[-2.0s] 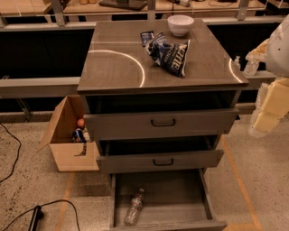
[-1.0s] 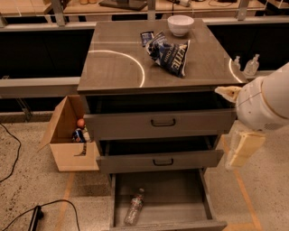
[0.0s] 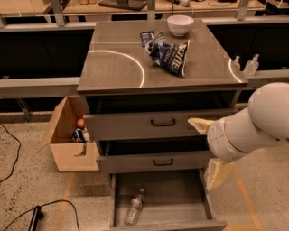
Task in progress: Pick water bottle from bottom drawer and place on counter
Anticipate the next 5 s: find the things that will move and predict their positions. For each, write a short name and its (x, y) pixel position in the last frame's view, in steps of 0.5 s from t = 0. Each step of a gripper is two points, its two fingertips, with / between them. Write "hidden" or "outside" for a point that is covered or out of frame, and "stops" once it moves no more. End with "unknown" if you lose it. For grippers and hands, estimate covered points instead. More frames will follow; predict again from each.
robot gripper: (188, 120)/(209, 189) (184, 127)/(208, 190) (179, 134)/(207, 191) (174, 142)/(205, 191) (170, 147)/(204, 193) (164, 157)/(199, 196) (156, 167)/(191, 198) (148, 175)/(184, 199) (142, 177)/(177, 199) (138, 179)/(172, 199) (135, 183)/(167, 203)

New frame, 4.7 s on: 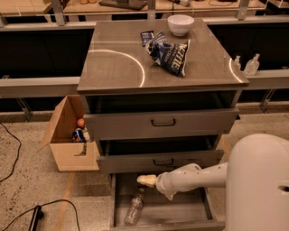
clear plastic water bottle: (135, 207) (135, 207) (135, 207) (135, 207) (135, 207) (135, 207) (135, 207) (133, 209) (133, 208) (139, 205) (145, 202)
robot gripper: (137, 180)/(171, 200) (133, 185)/(165, 204) (129, 189)/(160, 206) (125, 192)/(156, 207) (121, 194)/(151, 208) (120, 198)/(148, 211) (120, 202)/(145, 213) (125, 207)/(139, 212) (126, 207)/(138, 212) (132, 203)/(144, 209) (139, 199)/(150, 206)

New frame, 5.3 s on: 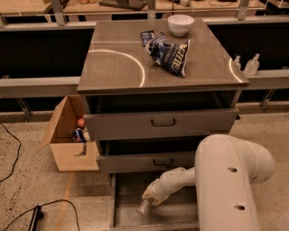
clear plastic water bottle: (149, 200) (156, 197) (163, 194) (169, 191) (177, 188) (184, 185) (188, 183) (193, 180) (202, 173) (212, 162) (216, 147)
robot gripper: (143, 197)/(154, 204) (149, 193)/(160, 202) (156, 190)/(167, 199) (163, 186)/(175, 197) (170, 182)/(182, 194) (177, 178)/(189, 191) (181, 176)/(194, 189) (186, 173)/(199, 186) (196, 164)/(210, 178) (205, 153)/(220, 167) (211, 137)/(226, 152)

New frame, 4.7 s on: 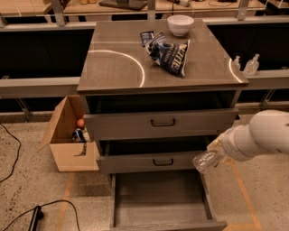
clear plastic water bottle: (214, 157) (217, 142) (221, 123) (226, 104) (230, 83) (224, 69) (215, 61) (204, 57) (198, 54) (196, 55) (194, 57)
robot gripper: (208, 148)/(223, 163) (212, 132)/(227, 147) (217, 113)/(231, 128) (222, 93)/(235, 108) (226, 72)/(238, 88) (221, 57)/(233, 73) (211, 50)/(224, 66) (202, 47)/(213, 62) (196, 43)/(206, 59) (192, 38)/(211, 64) (189, 34)/(216, 69)

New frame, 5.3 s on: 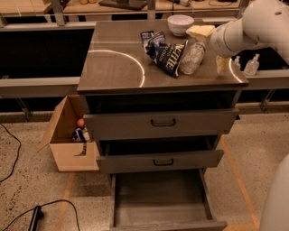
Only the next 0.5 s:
robot gripper: (186, 31)/(219, 73) (196, 27)/(233, 70)

